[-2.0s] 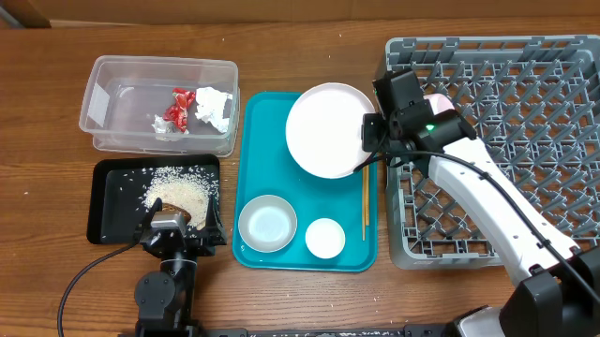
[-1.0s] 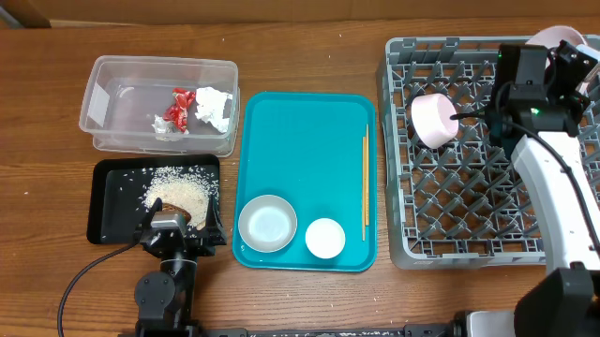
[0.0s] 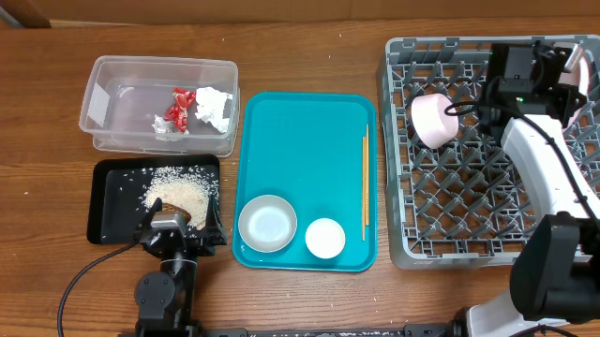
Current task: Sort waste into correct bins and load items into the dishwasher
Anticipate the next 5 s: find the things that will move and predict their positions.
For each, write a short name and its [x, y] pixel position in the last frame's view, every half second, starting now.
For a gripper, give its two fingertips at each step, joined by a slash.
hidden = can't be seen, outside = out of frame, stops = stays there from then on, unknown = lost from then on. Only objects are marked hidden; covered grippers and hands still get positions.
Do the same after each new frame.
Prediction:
pink plate: [564, 85] [545, 76] stops
light grey bowl: [267, 224] [267, 224] [267, 224] [267, 224] [269, 223] [281, 218] hidden hidden [507, 87] [505, 90] [498, 94]
robot's right gripper: [583, 103]/[584, 104] [526, 93]/[546, 95] [451, 97]/[484, 98] [331, 186]/[349, 180] [296, 214]/[311, 203] [305, 198]/[305, 198] [433, 103]/[434, 103] [533, 94]/[534, 94] [524, 102]/[525, 102] [519, 95]/[519, 95] [525, 95]/[525, 95]

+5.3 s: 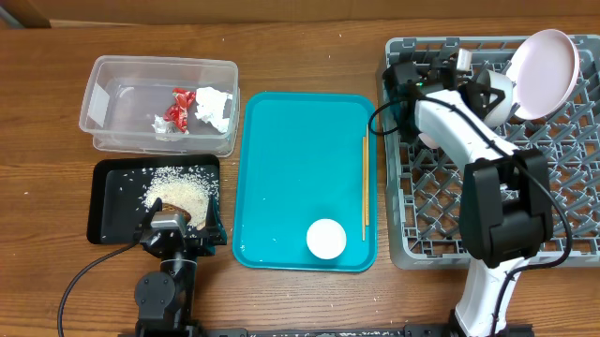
wooden chopstick: [364, 188] [364, 188] [364, 188] [364, 188] [364, 188] [364, 188] [364, 188] [362, 188] [356, 189] [370, 175] [412, 136]
robot's left gripper: [162, 199]/[212, 197] [162, 199]/[212, 197] [162, 199]/[212, 197] [162, 199]/[212, 197] [162, 199]/[212, 197] [186, 197]/[227, 198] [206, 200]/[241, 205] stops
robot's right gripper: [502, 99]/[504, 98] [468, 96]/[484, 94] [414, 123]/[438, 122] [352, 198]/[371, 195] [336, 209]/[352, 206] [360, 198]/[388, 194] [345, 162]/[365, 163] [350, 174]/[366, 175] [353, 179]/[354, 179] [370, 136]/[371, 136] [419, 110]/[419, 110]

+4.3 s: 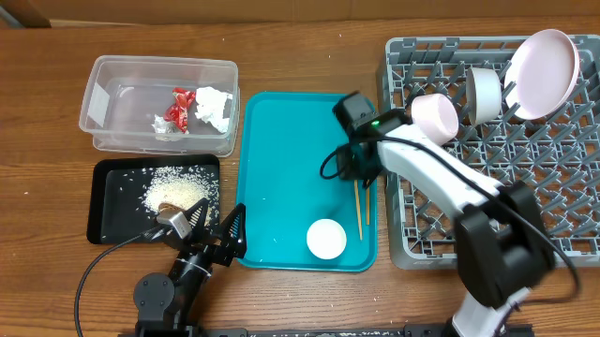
wooden chopstick: [356, 188] [398, 149] hidden hidden hidden hidden hidden hidden hidden hidden hidden
wooden chopstick: [367, 174] [367, 174] [367, 174] [367, 174] [363, 175] [360, 167] [390, 119] hidden hidden hidden hidden
robot's left gripper: [207, 200]/[242, 205] [207, 200]/[242, 205] [207, 200]/[242, 205] [207, 200]/[242, 205] [207, 200]/[242, 205] [207, 200]/[242, 205] [207, 200]/[242, 205] [207, 200]/[242, 205] [205, 195]/[239, 202] [236, 212]/[262, 225] [240, 226]/[278, 230]
robot's right gripper: [357, 173]/[357, 173] [418, 108]/[418, 108] [384, 133]/[404, 132] [346, 157]/[367, 153] [360, 162]/[375, 161] [357, 170]/[358, 170] [397, 101]/[397, 101] [411, 112]/[423, 112] [412, 106]/[434, 106] [406, 128]/[448, 130] [392, 133]/[432, 135]

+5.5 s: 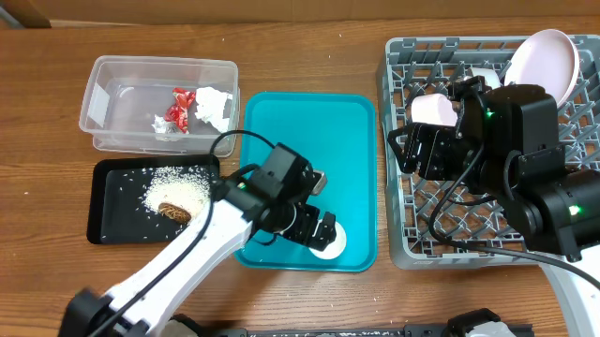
white cup: [325, 239] [324, 233] [320, 222] [309, 191] [293, 161] [290, 158] [290, 153] [286, 147] [286, 146] [331, 128] [420, 149]
robot's left gripper: [294, 223]/[334, 237] [292, 216]/[326, 226] [306, 220]/[306, 221] [282, 173]/[282, 173] [279, 159]/[279, 159] [277, 155]/[277, 155] [276, 144]/[276, 144] [275, 139]/[275, 139] [279, 139]/[279, 139] [285, 133]/[282, 141] [285, 133]/[283, 141]
robot's right gripper: [390, 138]/[429, 141] [391, 140]/[430, 143] [391, 142]/[430, 145] [383, 148]/[415, 149] [323, 167]/[337, 152] [307, 170]/[322, 152] [303, 161]/[320, 144] [300, 166]/[307, 148] [300, 166]/[307, 147] [315, 150]/[325, 135] [438, 159]/[465, 168]

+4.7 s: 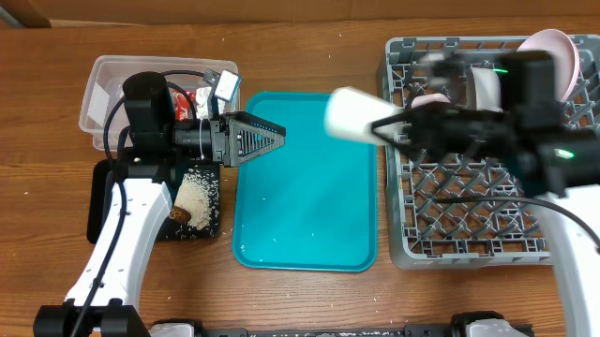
white cup: [362, 116] [458, 170] [460, 175] [461, 180] [453, 191] stops
robot's left gripper: [285, 133]/[283, 141] [285, 133]/[283, 141] [285, 133]/[283, 141] [287, 135]/[284, 143] [282, 127]/[288, 162] [202, 181]/[246, 180] [178, 193]/[227, 183] [181, 193]/[229, 180] [187, 193]/[233, 179] [195, 198]/[238, 182] [200, 206]/[242, 190]
robot's right gripper: [380, 128]/[397, 122] [458, 169]/[488, 182] [464, 176]/[493, 190] [457, 170]/[487, 186] [451, 168]/[494, 191] [442, 164]/[490, 163] [437, 182]/[483, 175] [429, 187]/[478, 168] [393, 213]/[436, 156] [373, 251]/[407, 204] [363, 249]/[394, 206]

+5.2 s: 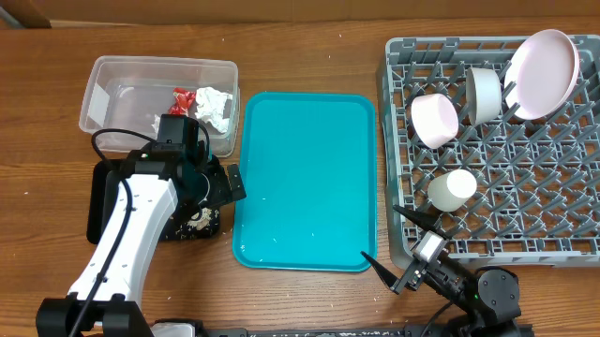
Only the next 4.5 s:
robot's left gripper: [201, 208]/[243, 192] [201, 208]/[243, 192] [206, 208]/[252, 200] [176, 174]/[230, 182] [171, 186]/[225, 194] [181, 192]/[231, 199] stops

